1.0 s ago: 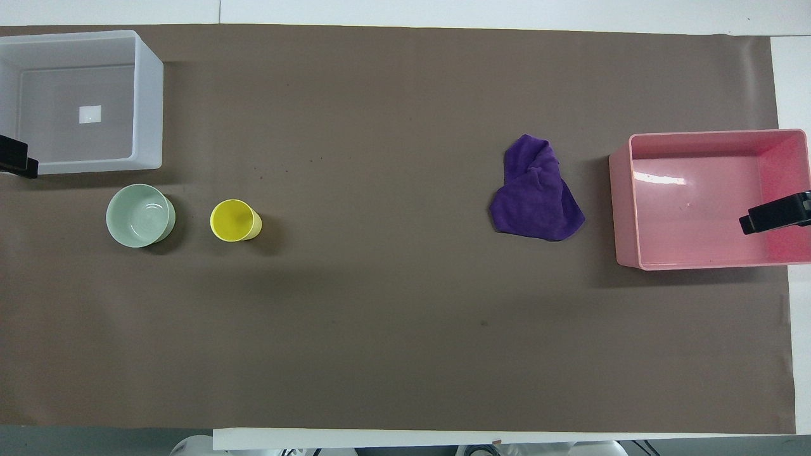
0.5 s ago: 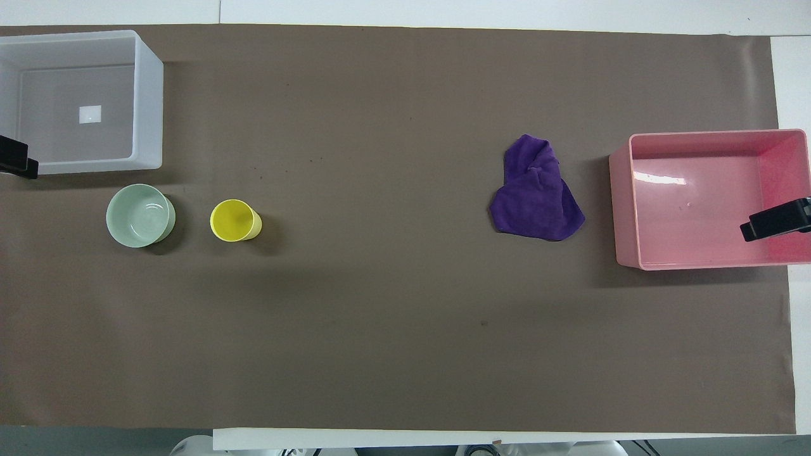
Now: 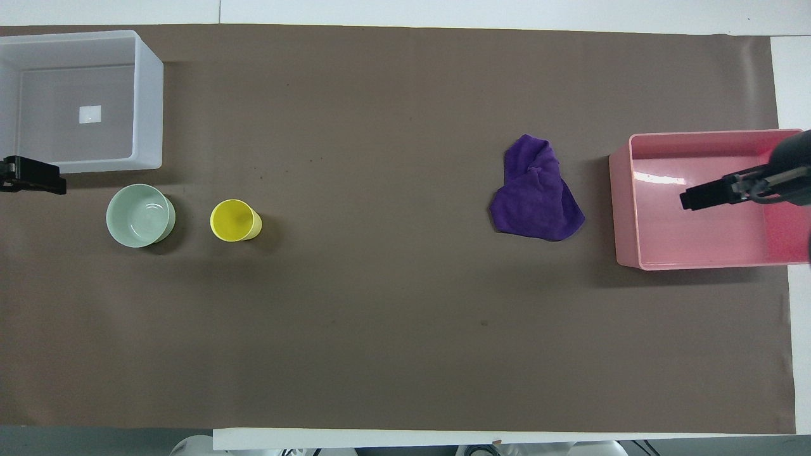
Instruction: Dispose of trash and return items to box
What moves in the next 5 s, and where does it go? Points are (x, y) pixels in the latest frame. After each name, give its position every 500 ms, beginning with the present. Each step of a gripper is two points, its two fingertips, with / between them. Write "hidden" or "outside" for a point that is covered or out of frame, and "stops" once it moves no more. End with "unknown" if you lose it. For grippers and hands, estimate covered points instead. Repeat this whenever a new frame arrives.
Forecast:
pale green bowl: (141, 215) (141, 215) (136, 221) (123, 234) (69, 164) (76, 90) (96, 97) stops
purple cloth: (536, 194) (536, 194) (536, 193) (536, 193) (546, 179) (613, 174) (710, 185) (709, 200) (680, 206) (673, 209) (673, 209)
robot's left gripper: (56, 185)/outside (116, 227)/(65, 234) (127, 235)/(107, 238) (99, 238)/(97, 239) (32, 175)/(30, 176) (46, 99)/(44, 100) (76, 103)/(57, 112) (84, 118)/(35, 136) (207, 201)/(159, 215) (233, 227)/(189, 239) (216, 226)/(211, 228)
robot's right gripper: (747, 185)/(686, 201) (616, 154)/(564, 163) (573, 168)/(531, 175) (546, 174)/(525, 177) (550, 163)/(545, 164) (619, 156)/(612, 157) (731, 168)/(724, 169) (723, 187)/(717, 188) (698, 190)/(678, 194) (702, 172)/(650, 180) (746, 189)/(685, 197)

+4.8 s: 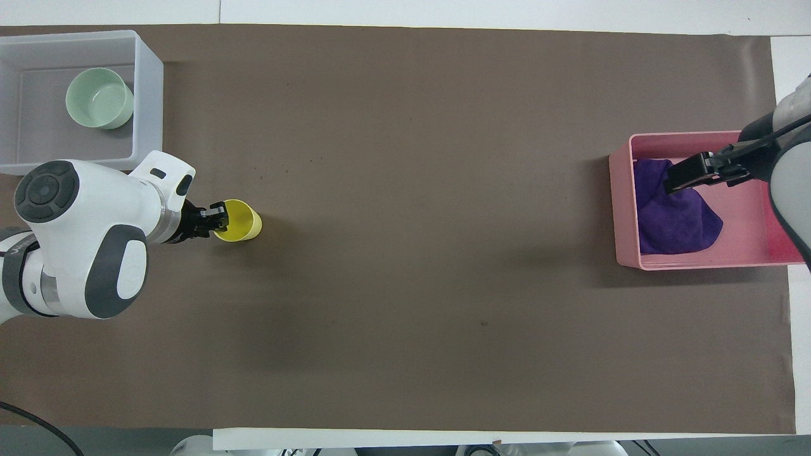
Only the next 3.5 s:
yellow cup: (236, 220) (229, 212) (97, 98) (62, 70) (74, 79) (90, 98) stops
robot's left gripper: (223, 224)/(204, 231) (210, 216)/(208, 217) (67, 110)/(66, 111) (39, 82)/(38, 83) (51, 90)/(50, 91) (77, 111)/(72, 114) (58, 81)/(14, 107) (36, 181)/outside
robot's right gripper: (726, 180)/(668, 187) (773, 212)/(708, 221) (781, 218)/(715, 227) (781, 216)/(715, 225) (780, 207)/(714, 215) (779, 206)/(713, 215) (779, 206)/(713, 214) (781, 200)/(715, 208)

